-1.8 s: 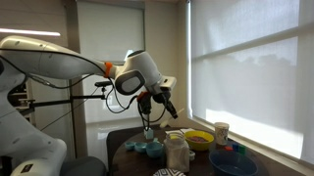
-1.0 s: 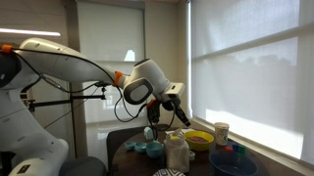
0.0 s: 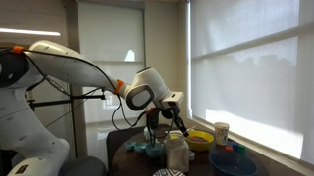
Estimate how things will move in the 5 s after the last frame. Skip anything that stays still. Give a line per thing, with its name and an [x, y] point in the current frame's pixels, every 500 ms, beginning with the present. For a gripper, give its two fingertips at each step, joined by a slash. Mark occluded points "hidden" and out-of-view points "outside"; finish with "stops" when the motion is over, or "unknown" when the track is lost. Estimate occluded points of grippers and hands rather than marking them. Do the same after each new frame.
white plastic spoon: [183, 135] [181, 136] [180, 137] [180, 137] [181, 137] [181, 135] [175, 129] [165, 121] [157, 121] [150, 124] [144, 128]
gripper: [187, 136]/[186, 134] [186, 137]/[185, 135] [186, 138]/[185, 136] [186, 139]/[185, 137] [186, 140]/[186, 138] [189, 136]/[189, 134] [185, 130]/[185, 128] [173, 120]/[173, 119] [164, 120]/[164, 118] [163, 121]/[163, 119] [150, 128]/[150, 126]

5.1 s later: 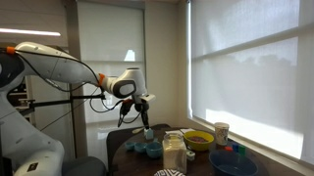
white plastic spoon: [142, 129] [137, 134] [136, 136] stops
gripper: [148, 129]/[148, 128] [144, 133]/[144, 132] [143, 135]/[142, 133] [143, 134]/[142, 133] [141, 134]/[140, 133] [141, 133]/[140, 132] [141, 131]/[139, 130] [141, 131]/[140, 130] [141, 131]/[140, 130] [141, 132]/[140, 131] [138, 132]/[137, 131]

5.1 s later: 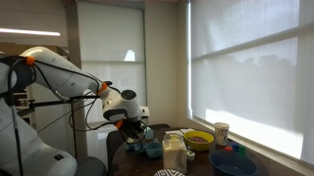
white plastic spoon: [135, 137] [135, 138] [135, 139] [135, 140] [135, 140] [135, 140] [133, 138] [131, 133] [129, 129] [130, 129] [126, 132]
gripper: [138, 132]/[137, 131] [139, 134]/[137, 133] [140, 132]/[138, 131] [138, 132]/[137, 131] [137, 131]/[135, 130] [137, 132]/[135, 131] [137, 130]/[135, 129] [134, 126]/[132, 125] [132, 127]/[131, 126] [132, 127]/[131, 127] [131, 130]/[130, 129]

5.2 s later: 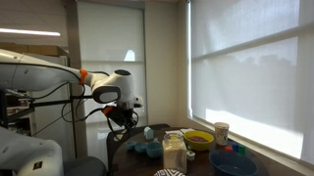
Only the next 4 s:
white plastic spoon: [124, 133] [122, 142] [126, 151] [133, 158] [136, 166] stops
gripper: [129, 131]/[128, 130] [129, 141]/[128, 140] [133, 153]/[132, 151] [140, 160]/[140, 158] [143, 169]/[143, 166] [144, 170]/[143, 161] [139, 152]/[138, 142] [137, 130]/[137, 122] [139, 121]/[140, 112]

